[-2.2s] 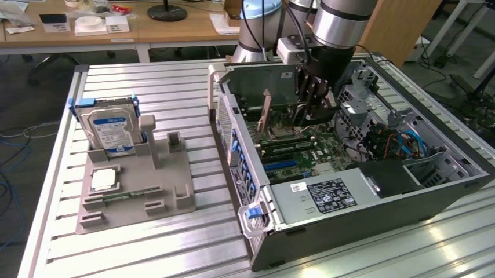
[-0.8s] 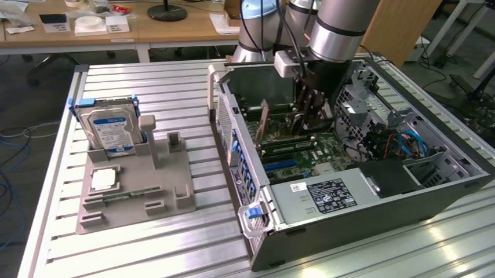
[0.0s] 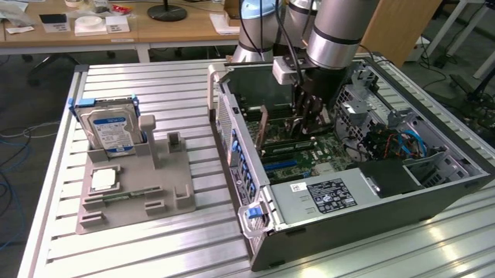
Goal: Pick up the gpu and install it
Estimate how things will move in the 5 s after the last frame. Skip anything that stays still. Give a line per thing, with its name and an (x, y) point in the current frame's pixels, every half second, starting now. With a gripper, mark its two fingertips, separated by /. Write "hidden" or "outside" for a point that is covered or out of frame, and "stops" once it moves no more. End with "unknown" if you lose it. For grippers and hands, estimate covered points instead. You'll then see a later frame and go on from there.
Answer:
graphics card with metal bracket: (295, 129) (295, 132) (295, 133) (294, 135) (294, 137) (293, 138) (292, 139) (291, 140) (291, 142) stops
gripper: (298, 131)/(301, 137) (297, 133)/(301, 139) (297, 134)/(301, 141) (296, 135)/(300, 142) (296, 137)/(300, 144) (296, 139)/(300, 146) (295, 140)/(299, 147) (294, 141)/(297, 148) (293, 143)/(296, 150) stops

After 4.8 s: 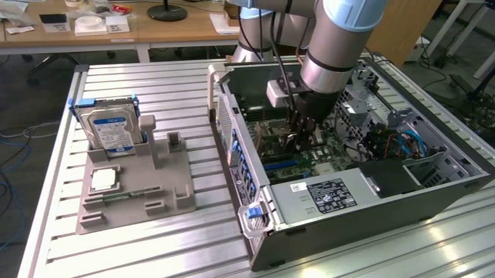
gripper: (292, 145)/(295, 152) (291, 146)/(294, 153) (290, 148)/(294, 155) (290, 149)/(293, 156) (289, 150)/(292, 157) (289, 151)/(292, 158) (288, 152)/(291, 158) stops

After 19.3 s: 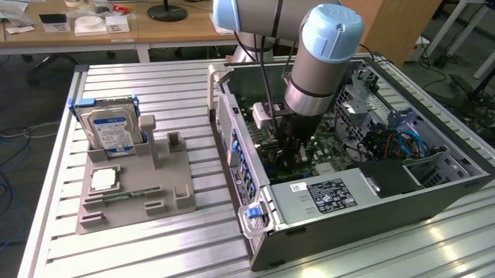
gripper: (279, 159)/(283, 169) (281, 155)/(285, 165) (282, 151)/(287, 160) (284, 146)/(288, 155) (286, 141)/(290, 150) (287, 141)/(290, 148) (288, 145)/(289, 145) stops

